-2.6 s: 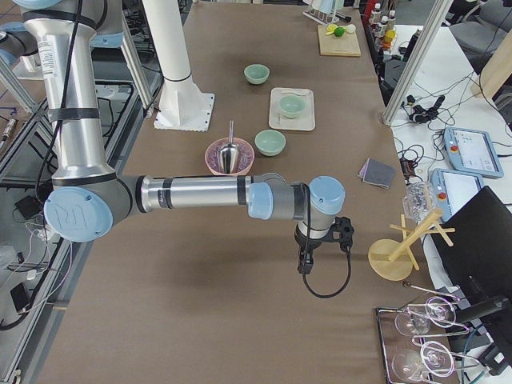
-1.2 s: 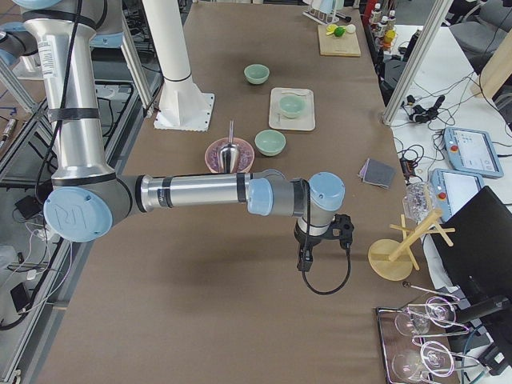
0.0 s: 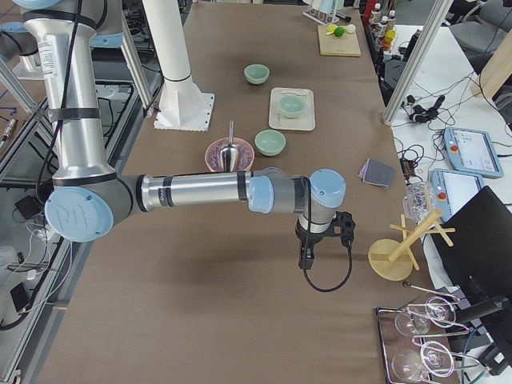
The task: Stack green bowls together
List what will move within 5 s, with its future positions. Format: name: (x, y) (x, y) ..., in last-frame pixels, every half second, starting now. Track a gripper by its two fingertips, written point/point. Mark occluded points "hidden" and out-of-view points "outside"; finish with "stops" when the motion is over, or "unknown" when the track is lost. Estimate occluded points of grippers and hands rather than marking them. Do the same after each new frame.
robot's left gripper: outside outside outside outside outside outside outside/(297, 3) (298, 6)/(297, 12) stops
robot's right gripper: (302, 237)/(302, 264) (303, 237)/(303, 264) (304, 236)/(304, 263) (304, 236)/(304, 263) (304, 236)/(304, 263) (304, 215)/(305, 241) (299, 188)/(299, 210) (293, 166)/(298, 186) (288, 142)/(297, 158) (284, 137)/(295, 151) (277, 142)/(290, 155)

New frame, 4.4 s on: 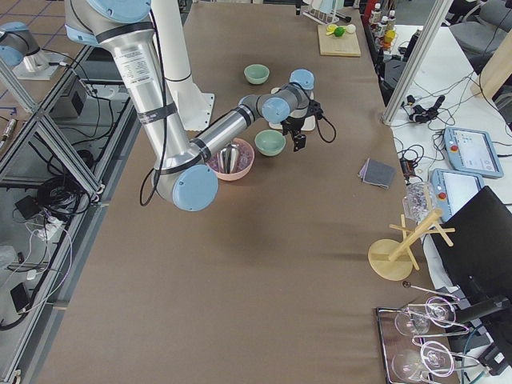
green bowl: (270, 142) (270, 142) (270, 142) (270, 142) (277, 134) (285, 125) (291, 117) (297, 110) stops
robot's left gripper: (299, 8)/(297, 14) (299, 8)/(297, 14) (298, 8)/(297, 14) (298, 8)/(297, 14) (298, 8)/(297, 14) (295, 18)/(294, 24) (279, 40)/(278, 46) (268, 58)/(268, 65) (264, 66)/(263, 71) (259, 69)/(259, 70) (265, 60)/(265, 60)
robot's right gripper: (285, 136)/(295, 151) (279, 141)/(292, 154) (275, 146)/(286, 157) (277, 149)/(282, 155) (280, 146)/(281, 146) (293, 135)/(293, 136) (300, 129)/(300, 130) (303, 122)/(303, 123) stops

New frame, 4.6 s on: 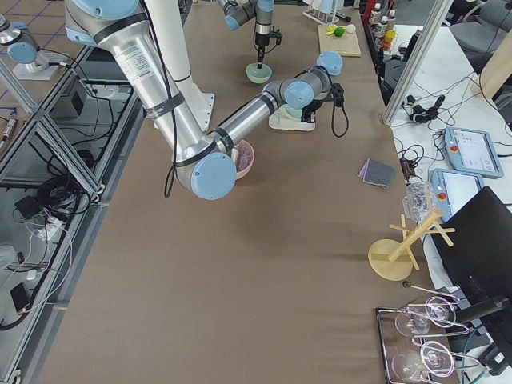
green bowl: (258, 73) (270, 74) (281, 75) hidden hidden hidden hidden hidden hidden hidden (292, 103)
robot's left gripper: (260, 66)/(260, 67) (268, 61)/(268, 62) (279, 70)/(279, 71) (292, 83)/(292, 83) (292, 89)/(292, 90) (291, 92)/(291, 92) (290, 92)/(290, 92) (290, 92)/(290, 93) stops

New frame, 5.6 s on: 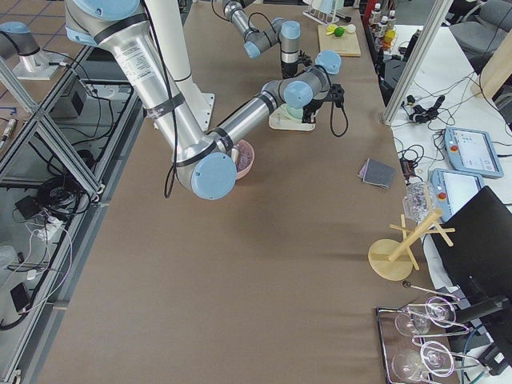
green bowl: (298, 107) (298, 107) (298, 107) (299, 103) (301, 96) (303, 90) (300, 95) (296, 100) stops
robot's left gripper: (288, 95)/(289, 96) (289, 97)/(290, 97) (290, 97)/(290, 98) (290, 90)/(295, 96) (295, 72)/(299, 80) (294, 54)/(296, 61) stops
robot's right gripper: (303, 121)/(304, 122) (303, 121)/(303, 122) (303, 121)/(303, 122) (303, 121)/(303, 121) (303, 115)/(303, 116) (304, 103)/(304, 103) (299, 105)/(299, 105) (297, 109)/(298, 109) stops

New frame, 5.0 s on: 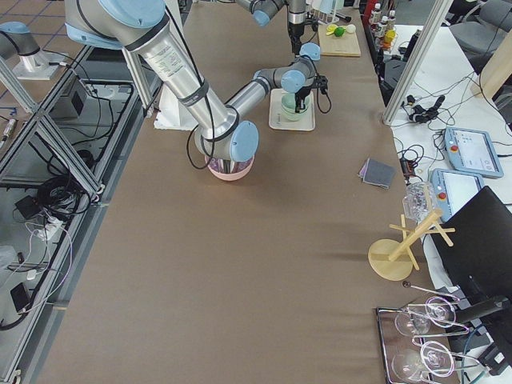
robot's left gripper: (294, 52)/(296, 60) (294, 52)/(297, 60) (294, 53)/(297, 61) (295, 52)/(297, 60) (300, 44)/(302, 52) (313, 13)/(312, 22) outside/(306, 3) outside/(300, 3) outside/(298, 2) outside outside
robot's right gripper: (296, 112)/(296, 112) (296, 112)/(296, 113) (296, 112)/(297, 114) (296, 107)/(298, 116) (302, 100)/(304, 115) (305, 111)/(309, 127) (313, 157)/(321, 175) (312, 212)/(322, 236) (303, 245)/(311, 275) (287, 260)/(292, 291) (285, 273)/(288, 304)

